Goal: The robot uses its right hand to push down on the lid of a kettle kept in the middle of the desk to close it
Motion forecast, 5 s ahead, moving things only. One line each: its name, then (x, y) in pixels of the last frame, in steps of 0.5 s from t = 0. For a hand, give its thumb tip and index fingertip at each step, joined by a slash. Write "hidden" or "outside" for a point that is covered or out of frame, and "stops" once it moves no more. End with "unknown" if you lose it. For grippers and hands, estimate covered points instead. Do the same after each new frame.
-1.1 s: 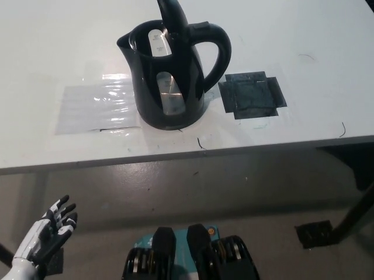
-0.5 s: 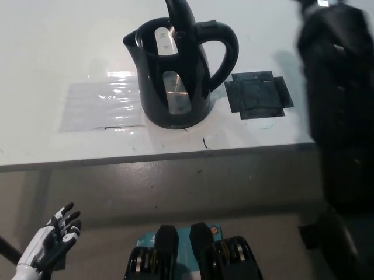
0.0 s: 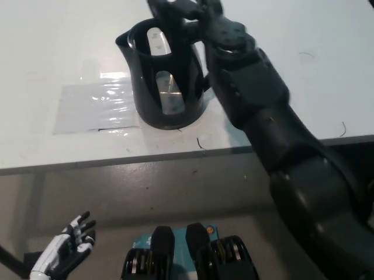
black kettle lid: (167, 15) (165, 19) hidden (161, 32) (160, 33) (159, 35) (155, 37) (153, 37) (161, 33) stops
left robot hand: (93, 232)/(88, 213) (99, 243)/(95, 224) (109, 247)/(106, 228) (114, 249)/(111, 230) (115, 248)/(112, 229) (116, 245)/(113, 227) (118, 243)/(116, 225) (120, 243)/(118, 224) (119, 247)/(116, 228) (118, 249)/(115, 230) (114, 248)/(110, 230)
right robot hand: outside outside outside (119, 0)/(146, 0) (132, 0)/(158, 0) (142, 0)/(167, 0) (135, 14)/(168, 0) (125, 30)/(169, 0) (136, 16)/(181, 0) (183, 0)/(225, 0) outside

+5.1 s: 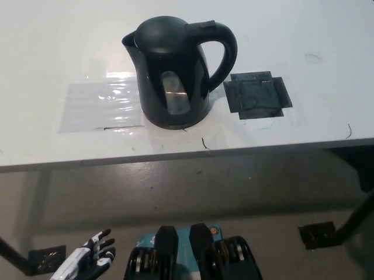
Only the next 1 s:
black kettle lid: (161, 34) (154, 38) (159, 35)
left robot hand: (113, 248)/(109, 230) (92, 235)/(88, 216) (89, 207)/(84, 189)

